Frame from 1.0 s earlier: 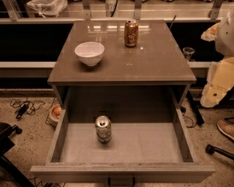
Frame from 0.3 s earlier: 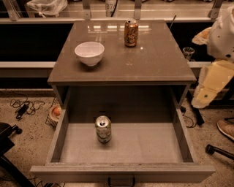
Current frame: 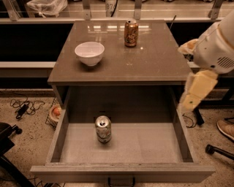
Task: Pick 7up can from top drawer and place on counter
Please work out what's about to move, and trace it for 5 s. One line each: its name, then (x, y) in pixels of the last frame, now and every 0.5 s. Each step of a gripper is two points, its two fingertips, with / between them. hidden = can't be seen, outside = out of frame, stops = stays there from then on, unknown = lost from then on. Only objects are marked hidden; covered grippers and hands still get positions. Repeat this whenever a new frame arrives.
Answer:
silver-green 7up can: (103, 129) (103, 129) (103, 129) (103, 129) (103, 129) (103, 129) (103, 129) (103, 129) (103, 129) (105, 124) (112, 109)
robot gripper with yellow fingers: (183, 111)/(179, 50) (155, 124)/(160, 68) (138, 135)/(150, 83) (133, 138)/(145, 86) (127, 140)/(140, 90) (117, 143)/(131, 97) (108, 146)/(122, 104) (102, 143)/(113, 107) (95, 133)/(99, 115) (95, 126)/(100, 110) (102, 109)/(107, 95)

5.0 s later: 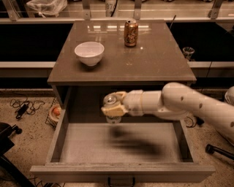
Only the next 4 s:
silver-green 7up can: (112, 109) (124, 87) (136, 66) (137, 58) (138, 50) (140, 53) (144, 54) stops
robot gripper with yellow fingers: (102, 109)/(107, 95) (113, 85)/(119, 73) (125, 61)/(132, 50) (126, 54)/(133, 43) (128, 46)/(135, 36) (130, 48)/(137, 39) (135, 50)/(142, 42) stops

